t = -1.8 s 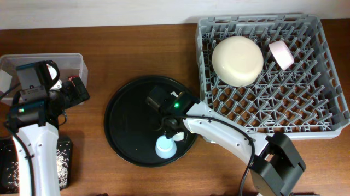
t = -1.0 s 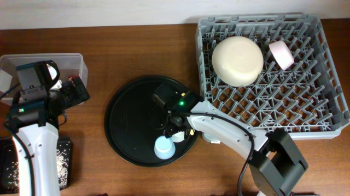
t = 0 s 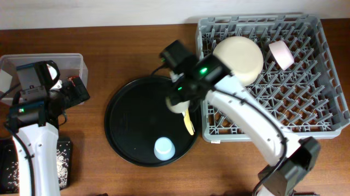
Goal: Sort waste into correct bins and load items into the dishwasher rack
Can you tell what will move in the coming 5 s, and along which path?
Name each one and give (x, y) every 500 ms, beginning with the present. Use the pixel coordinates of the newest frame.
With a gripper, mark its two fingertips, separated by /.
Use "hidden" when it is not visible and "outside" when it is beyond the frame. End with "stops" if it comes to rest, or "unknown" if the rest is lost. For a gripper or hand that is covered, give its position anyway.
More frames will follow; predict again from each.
white cup: (178, 103) (221, 102) (238, 102) (236, 104) (234, 107) stops
light blue cup: (164, 149) (164, 149) (164, 149) (164, 149) (164, 149) (164, 149) (170, 142) (184, 125) (198, 107) (230, 97) (266, 89)
right gripper: (171, 107)/(185, 96) (214, 100)/(230, 98) (214, 110)/(232, 108) (186, 132)/(205, 125) (159, 155)/(179, 142) (155, 156)/(172, 145) (162, 146)/(177, 137) (176, 127)/(191, 118) (190, 109)/(205, 100) (223, 96)/(238, 92) (260, 83)/(275, 88)

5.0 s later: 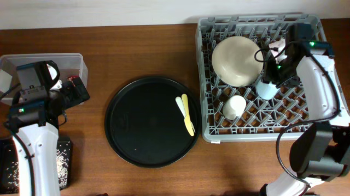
white cup: (234, 107) (234, 107) (234, 107) (235, 107) (237, 107) (244, 110) stops
right gripper: (260, 83)/(275, 88) (246, 87)/(263, 89) (203, 94)/(219, 84) (181, 124)/(194, 113) (181, 121)/(195, 113) (181, 120)/(194, 114) (182, 120)/(192, 114) (184, 119)/(190, 115) (185, 118)/(190, 115) (185, 118)/(190, 115) (189, 113)/(194, 110)

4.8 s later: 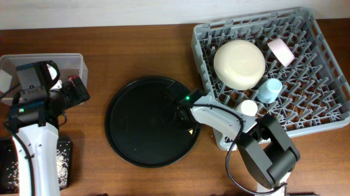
yellow plastic knife: (187, 113) (197, 103) (217, 96) (221, 100) (220, 102) (218, 100) stops
white plastic fork: hidden (185, 116) (185, 116) (185, 116) (185, 116) (185, 116) (185, 116) (184, 116) (181, 111) (227, 88) (221, 94)
right gripper: (185, 117)/(190, 114) (195, 108)/(200, 105) (216, 102)/(220, 100) (219, 103)/(223, 102) (217, 108)/(226, 105) (227, 86)/(238, 85) (180, 119)/(191, 112) (182, 118)/(188, 114) (180, 113)/(184, 110) (226, 89)/(230, 88) (220, 94)/(224, 93)

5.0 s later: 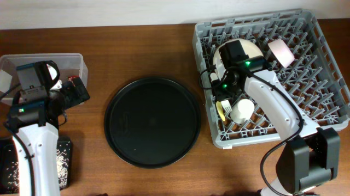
white plastic fork: (221, 94) (218, 101) (216, 100) stops
left gripper: (48, 90)/(75, 81) (48, 90)/(75, 81) (48, 90)/(75, 81) (48, 90)/(75, 81) (48, 90)/(75, 81) (48, 90)/(75, 81) (48, 90)/(75, 81) (48, 90)/(75, 81) (48, 91)/(77, 82) (54, 102)/(89, 96) (81, 127)/(117, 128)
right gripper: (220, 94)/(224, 93) (218, 104)/(230, 101) (220, 111)/(232, 108) (252, 103)/(264, 97) (248, 94)/(263, 92) (262, 92)/(297, 92) (252, 117)/(285, 115) (252, 121)/(281, 122) stops

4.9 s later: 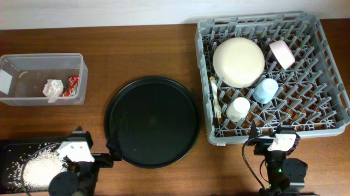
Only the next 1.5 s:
left gripper: (80, 127)/(116, 128) (87, 126)/(120, 128) (93, 124)/(125, 128) (97, 124)/(127, 128)

